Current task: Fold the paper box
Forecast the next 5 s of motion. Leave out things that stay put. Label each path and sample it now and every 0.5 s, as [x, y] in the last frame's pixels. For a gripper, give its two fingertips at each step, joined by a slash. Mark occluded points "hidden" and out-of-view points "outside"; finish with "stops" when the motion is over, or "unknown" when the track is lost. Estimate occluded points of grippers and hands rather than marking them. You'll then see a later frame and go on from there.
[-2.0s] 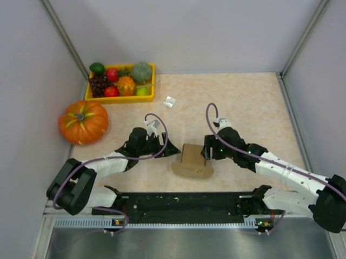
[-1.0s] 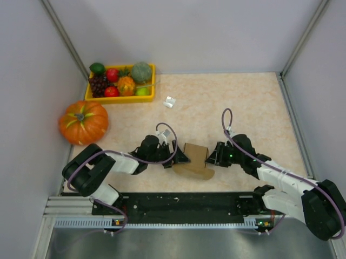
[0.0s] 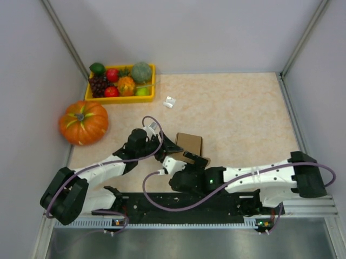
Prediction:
brown cardboard box: [189, 149] [188, 151] [188, 152] [188, 162] stops
robot's left gripper: [178, 155]/[183, 150] [176, 158]/[180, 149] [156, 151]/[167, 145] [147, 154]/[156, 153] [138, 152]/[151, 148] [151, 144]/[163, 143] [161, 140]/[171, 144] [165, 151]/[177, 159] [163, 153]/[173, 159] [172, 152]/[173, 153] [169, 148]/[175, 151]
robot's right gripper: [185, 174]/[195, 156] [187, 160]/[191, 149] [189, 162]/[192, 153] [192, 173]/[194, 164] [188, 174]/[191, 160] [189, 176]/[193, 158] [187, 173]/[192, 156] [186, 167]/[194, 151] [187, 161]/[196, 150] stops

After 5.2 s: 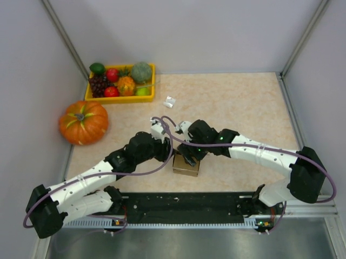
brown cardboard box: [187, 164] [186, 165] [185, 165] [182, 164] [184, 166] [185, 167] [184, 167] [183, 166] [186, 166] [189, 168] [190, 171]
robot's left gripper: [170, 148]/[175, 151] [166, 148]/[175, 155] [165, 149]/[172, 155] [170, 150]/[171, 151] [172, 150]/[172, 150] [165, 152]/[174, 157] [169, 148]/[176, 154] [175, 148]/[175, 148] [175, 151]/[175, 151] [176, 155]/[176, 155] [176, 159]/[176, 159]
robot's right gripper: [186, 161]/[195, 151] [186, 161]/[195, 151] [186, 162]/[194, 152] [186, 162]/[194, 152] [186, 162]/[194, 153] [186, 160]/[190, 155] [185, 160]/[189, 155] [183, 161]/[192, 154] [195, 161]/[213, 158] [193, 171]/[208, 173] [196, 173]/[204, 175]

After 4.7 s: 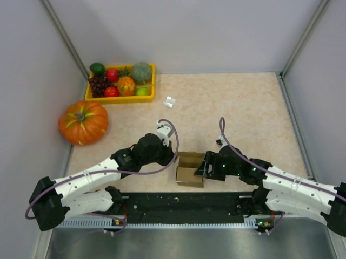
brown cardboard box: [190, 170] [190, 171] [191, 172] [191, 173] [191, 174] [192, 175] [192, 175] [193, 174] [194, 175] [195, 175] [198, 173]
robot's left gripper: [176, 157]/[176, 157] [177, 161]/[177, 161] [179, 163]/[179, 163] [178, 165]/[178, 165] [179, 167]/[179, 167] [179, 168]/[179, 168] [179, 169]/[179, 169] [179, 170]/[179, 170] [180, 172]/[180, 172] [181, 173]/[181, 173] [182, 171]/[183, 171]
robot's right gripper: [195, 173]/[205, 176] [195, 172]/[203, 175] [195, 172]/[203, 174] [195, 171]/[204, 174] [196, 171]/[207, 174] [201, 168]/[211, 164] [208, 166]/[217, 160] [208, 167]/[208, 167] stops

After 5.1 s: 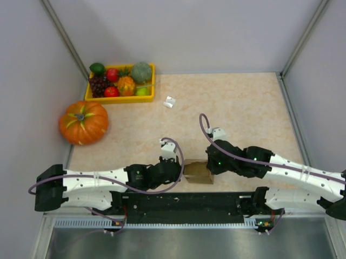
robot's left gripper: [183, 169]/[183, 169] [183, 171]/[183, 171] [181, 171]/[181, 171] [183, 170]/[183, 170] [181, 171]/[183, 172] [181, 170]/[183, 170] [181, 168]/[183, 169] [170, 161]/[178, 165] [176, 164]/[183, 167] [182, 166]/[182, 166] [183, 168]/[183, 168]
robot's right gripper: [207, 166]/[207, 166] [209, 164]/[209, 164] [207, 166]/[214, 163] [211, 165]/[211, 165] [210, 168]/[210, 168] [207, 169]/[207, 169] [208, 169]/[208, 169] [208, 168]/[208, 168] [207, 168]/[207, 168] [208, 168]/[208, 168] [205, 168]/[215, 165]

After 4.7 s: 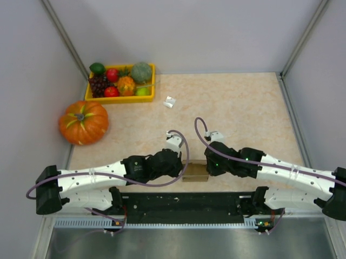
brown cardboard box: [195, 171] [197, 172] [197, 175] [198, 176] [199, 176] [203, 176] [203, 176] [204, 147] [193, 129] [170, 121] [169, 121]
robot's left gripper: [182, 166]/[182, 166] [184, 169]/[184, 169] [184, 171]/[184, 171] [180, 158]/[183, 160] [190, 169]/[190, 169] [177, 157]/[189, 160] [187, 168]/[196, 170] [195, 145]/[201, 147] [187, 129]/[196, 130] [169, 128]/[180, 128] [150, 115]/[161, 110]
robot's right gripper: [207, 169]/[209, 168] [203, 159]/[214, 157] [193, 166]/[193, 166] [194, 170]/[195, 170] [201, 170]/[201, 170] [204, 173]/[215, 172] [209, 176]/[220, 176] [212, 162]/[215, 161] [204, 141]/[211, 138] [206, 135]/[215, 134] [187, 117]/[198, 118]

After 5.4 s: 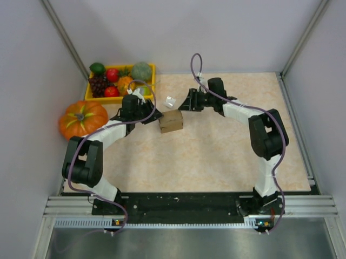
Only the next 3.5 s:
brown cardboard box: [171, 121] [177, 130] [182, 140] [182, 141] [191, 137] [234, 124] [253, 120] [259, 119]
robot's left gripper: [157, 117]/[163, 115] [163, 124]/[167, 123] [164, 153]/[174, 154] [123, 142]/[133, 139] [117, 149]/[128, 145] [125, 150]/[135, 149] [131, 149]/[142, 148] [128, 148]/[139, 146]
robot's right gripper: [178, 109]/[183, 110] [181, 118]/[184, 118] [196, 151]/[207, 149] [169, 145]/[183, 136] [179, 141]/[189, 135] [226, 121]/[239, 118] [243, 119]/[258, 116] [223, 135]/[244, 131]

